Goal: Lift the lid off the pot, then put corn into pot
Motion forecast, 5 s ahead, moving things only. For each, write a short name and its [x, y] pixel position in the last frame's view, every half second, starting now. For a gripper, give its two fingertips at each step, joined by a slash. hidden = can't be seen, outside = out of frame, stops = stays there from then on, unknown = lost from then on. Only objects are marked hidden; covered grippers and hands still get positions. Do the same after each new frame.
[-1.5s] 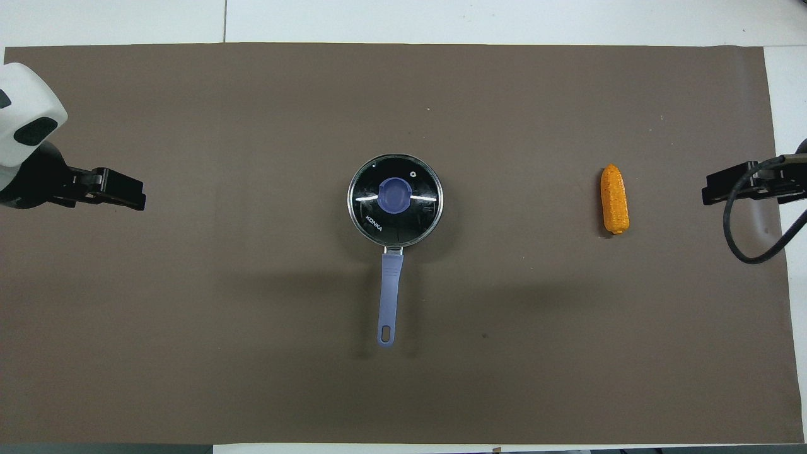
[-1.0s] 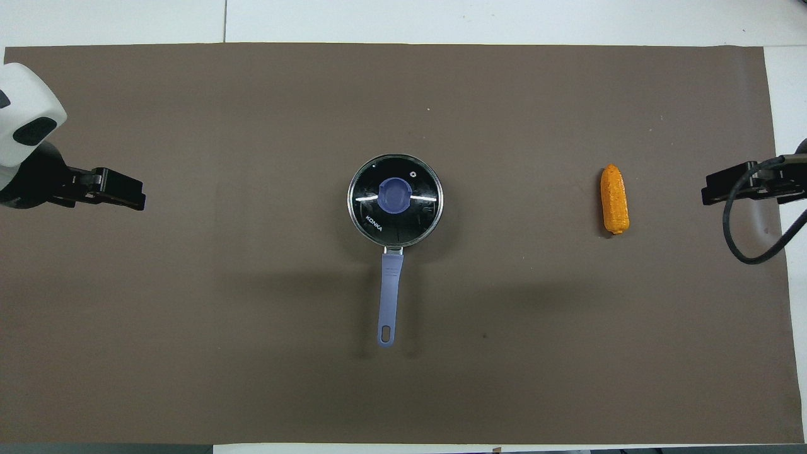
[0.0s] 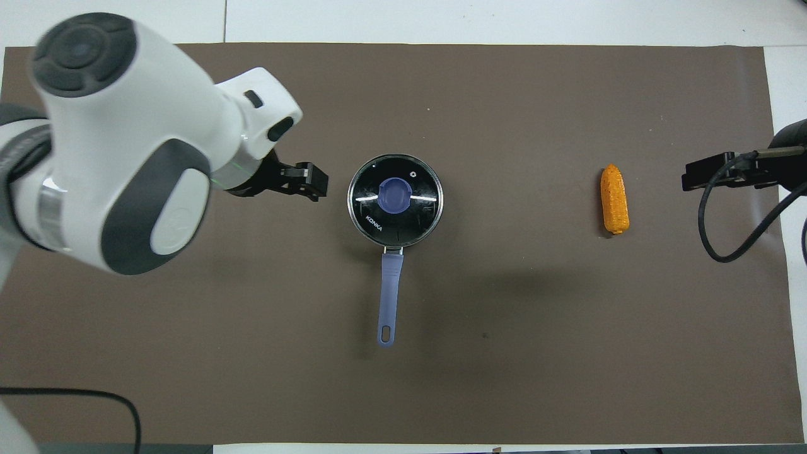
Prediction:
glass lid with blue knob: [395, 199] [395, 199] [395, 199] [395, 199] [395, 199] [395, 199] [395, 199] [389, 196] [348, 175] [242, 154] [153, 171]
orange corn cob: [614, 199] [614, 199] [614, 199] [614, 199] [614, 199] [614, 199] [611, 197] [607, 189] [583, 177] [470, 177] [406, 190]
robot's left gripper: [320, 192]/[262, 188] [404, 198]/[351, 196] [418, 202]/[368, 198] [422, 201]/[373, 198] [422, 200]/[373, 197] [417, 197]/[372, 194] [411, 197]/[379, 195] [410, 197]/[379, 194] [375, 174]/[340, 174] [257, 144]/[222, 146] [146, 162]/[114, 165]
robot's right gripper: [755, 181]/[687, 183] [755, 183]/[687, 186] [742, 181]/[677, 183] [672, 176]/[619, 181] [632, 188]/[587, 193] [629, 199]/[588, 205] [618, 203]/[600, 206] [617, 192]/[598, 195] [605, 183]/[584, 186] [480, 182]/[456, 182] [402, 187]/[381, 188]

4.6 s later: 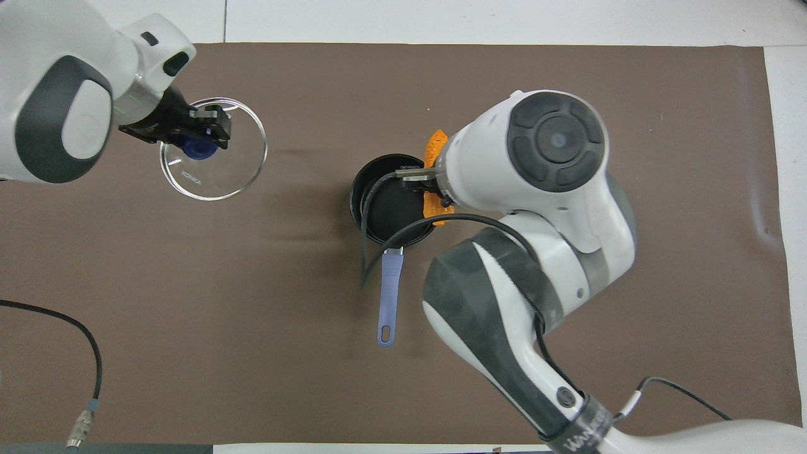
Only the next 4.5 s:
glass lid with blue knob: [213, 149] [136, 177] [148, 192] [155, 201] stops
orange corn cob: [438, 178] [397, 193] [399, 200] stops
robot's left gripper: [224, 142]/[189, 143] [140, 170]/[110, 173] [153, 190]/[125, 194] [159, 197]/[131, 200] [146, 184]/[99, 188] [92, 176]/[33, 177] [95, 212]/[29, 212] [129, 210]/[62, 211] stops
robot's right gripper: [450, 184]/[426, 184] [407, 189]/[386, 189] [407, 202]/[387, 203] [423, 189]/[377, 191] [537, 153]/[479, 156] [701, 164]/[631, 163] [744, 184]/[671, 184] [798, 199]/[722, 200] outside/[732, 200] [806, 206]/[731, 206]

